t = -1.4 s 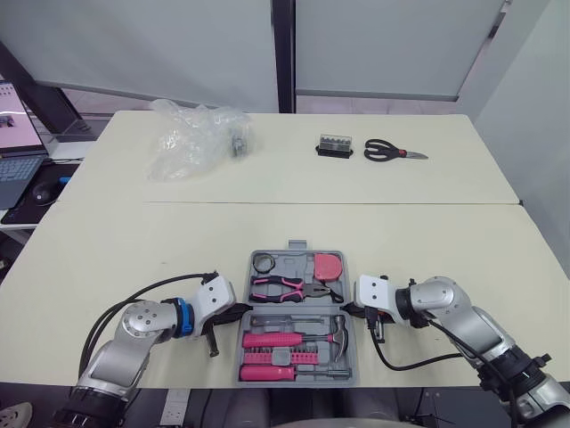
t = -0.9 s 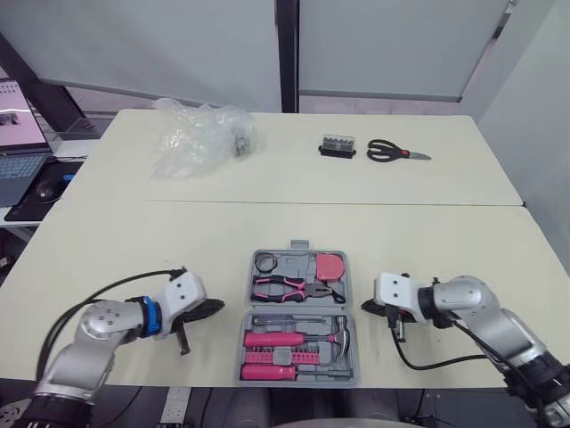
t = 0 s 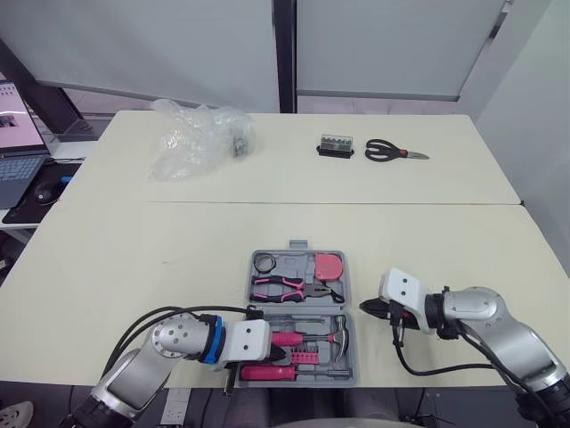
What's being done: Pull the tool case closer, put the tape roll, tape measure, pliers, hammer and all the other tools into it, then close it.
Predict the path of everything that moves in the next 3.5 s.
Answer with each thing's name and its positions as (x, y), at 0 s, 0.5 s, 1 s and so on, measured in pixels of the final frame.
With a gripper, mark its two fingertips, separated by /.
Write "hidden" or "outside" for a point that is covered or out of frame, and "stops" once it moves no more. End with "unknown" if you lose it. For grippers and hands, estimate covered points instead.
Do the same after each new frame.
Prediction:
grey plastic tool case: (297, 318) (297, 318) (298, 318) (294, 317) (292, 316) (293, 320) (294, 335) (295, 348)
left gripper: (286, 353)/(284, 357) (287, 355)/(286, 358) (289, 355)/(288, 359) (288, 358)/(286, 361) (286, 359)/(285, 362) (269, 359)/(267, 363) (221, 348)/(219, 352) (185, 338)/(183, 342)
right gripper: (359, 305)/(360, 308) (351, 284)/(349, 290) (337, 277)/(333, 277) (326, 272)/(318, 268) (321, 261)/(312, 273) (320, 258)/(315, 292) (346, 282)/(353, 328) (371, 302)/(387, 355)

